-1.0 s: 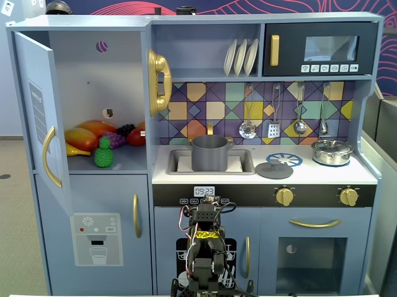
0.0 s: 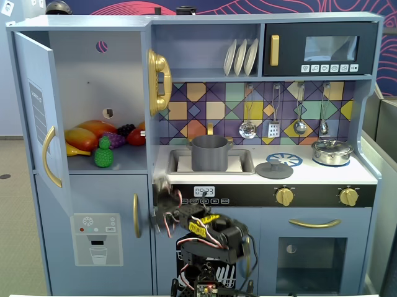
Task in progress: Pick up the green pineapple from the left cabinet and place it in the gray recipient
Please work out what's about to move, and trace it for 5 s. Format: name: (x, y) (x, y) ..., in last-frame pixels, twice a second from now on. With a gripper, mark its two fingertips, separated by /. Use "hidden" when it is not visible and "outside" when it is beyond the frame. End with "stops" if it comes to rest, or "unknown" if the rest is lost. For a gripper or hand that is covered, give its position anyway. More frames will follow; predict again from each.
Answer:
green toy pineapple: (104, 153) (104, 153) (104, 153) (104, 153) (115, 149) (161, 133) (198, 123) hidden hidden (211, 156) (211, 156)
black robot gripper: (154, 184)/(165, 182) (116, 168)/(138, 161) (101, 165)/(124, 157) (92, 158)/(113, 155) (106, 155)/(124, 152) (151, 134)/(169, 135) (190, 122)/(208, 125) (200, 129)/(216, 130) (202, 136)/(215, 137) (205, 197)/(212, 197) (203, 200)/(209, 200)

